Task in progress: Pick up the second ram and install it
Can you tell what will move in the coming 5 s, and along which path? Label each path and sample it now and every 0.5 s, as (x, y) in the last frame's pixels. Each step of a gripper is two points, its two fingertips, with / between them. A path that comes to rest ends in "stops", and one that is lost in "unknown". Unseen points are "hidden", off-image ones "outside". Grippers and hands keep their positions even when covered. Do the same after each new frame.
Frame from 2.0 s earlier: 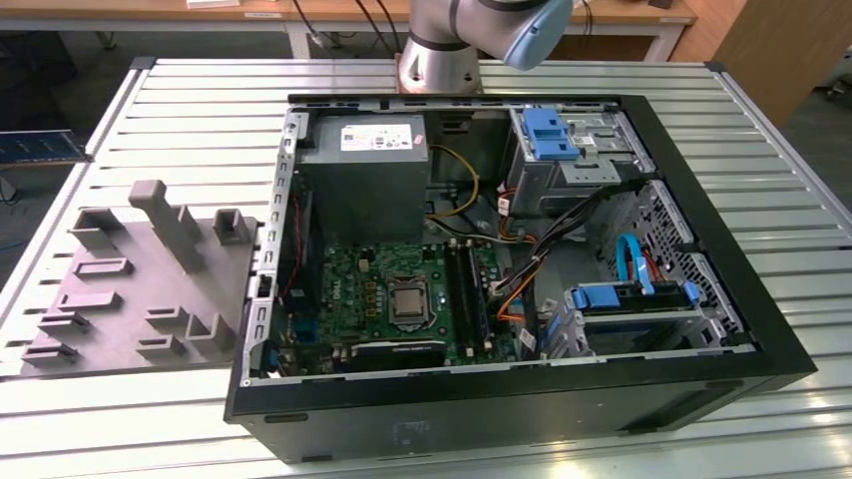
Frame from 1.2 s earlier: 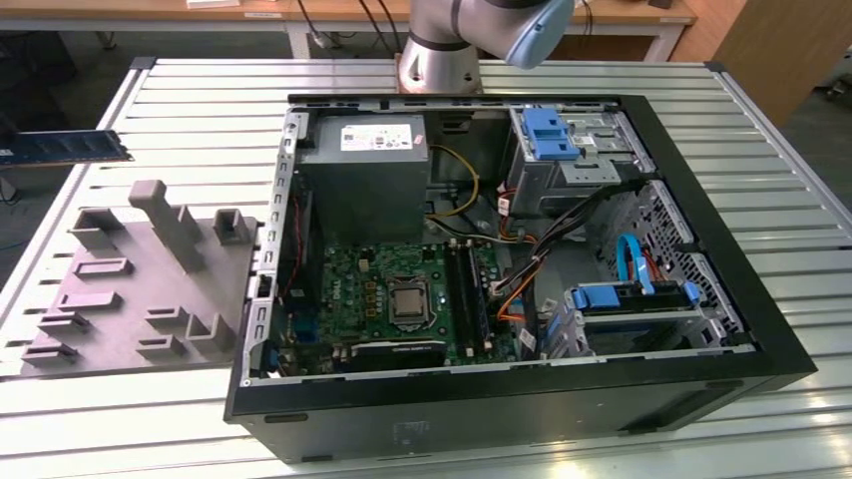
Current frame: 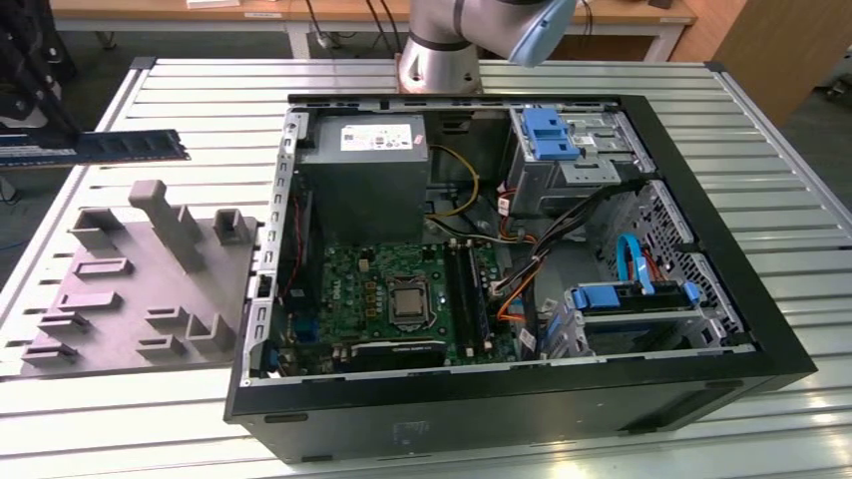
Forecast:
blue RAM stick: (77, 148) (97, 148) (116, 148) (133, 148) (148, 148) (164, 148) (180, 147) (195, 147) (211, 147) (227, 147) (242, 146)
gripper: (65, 159)/(64, 162) (86, 159)/(85, 161) (105, 158)/(104, 161) (122, 158)/(121, 161) (137, 158)/(136, 161) (153, 158)/(153, 160) (170, 158)/(169, 160) (186, 157)/(186, 160) (203, 157)/(202, 160) (217, 157)/(216, 160) (231, 157)/(230, 159)

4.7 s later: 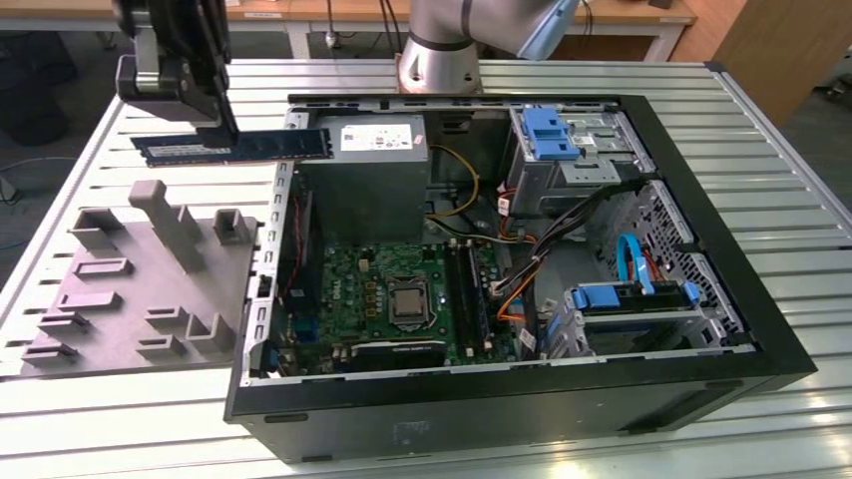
blue RAM stick: (233, 146) (248, 146) (264, 146) (279, 146) (294, 146) (316, 148) (336, 151) (353, 156) (368, 161) (379, 169) (391, 176)
gripper: (223, 157)/(222, 159) (236, 157)/(236, 159) (251, 156)/(250, 159) (265, 156)/(264, 159) (283, 156)/(283, 159) (306, 157)/(306, 160) (328, 160)/(328, 163) (347, 164)/(347, 166) (362, 171)/(362, 173) (373, 178)/(373, 181) (387, 185)/(387, 188)

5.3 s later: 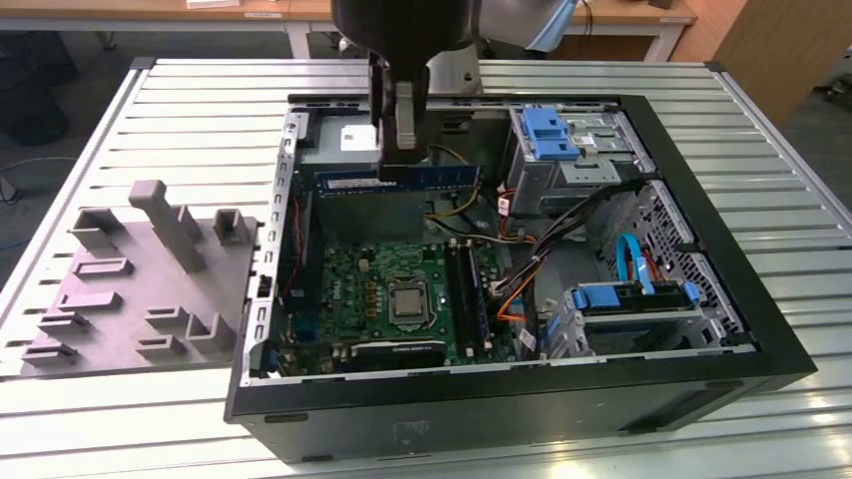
blue RAM stick: (398, 180) (404, 187) (407, 195) (409, 202) (411, 207) (412, 213) (414, 218) (416, 223) stops
gripper: (395, 190)/(395, 192) (402, 198)/(402, 200) (405, 205)/(405, 208) (406, 213)/(406, 216) (408, 220)/(408, 222) (409, 225)/(410, 227) (412, 231)/(412, 233) (414, 236)/(414, 238) stops

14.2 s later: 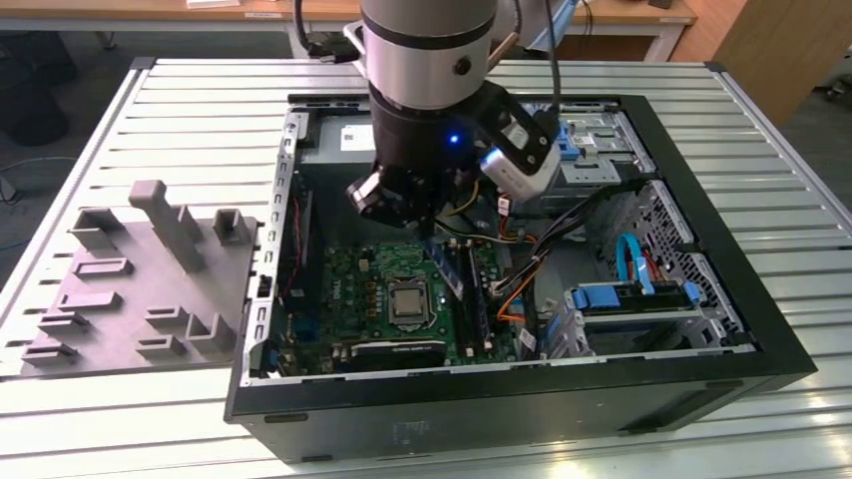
blue RAM stick: (427, 242) (428, 244) (428, 246) (429, 247) (428, 248) (430, 249) (438, 250) (442, 253) (446, 255) (450, 256) (457, 259)
gripper: (431, 249)/(428, 250) (432, 250)/(430, 251) (433, 252)/(431, 252) (434, 253)/(432, 254) (435, 256)/(433, 256) (437, 256)/(434, 256) (446, 258)/(443, 258) (451, 262)/(448, 262) (451, 263)/(449, 263) (458, 264)/(455, 264) (464, 267)/(462, 267)

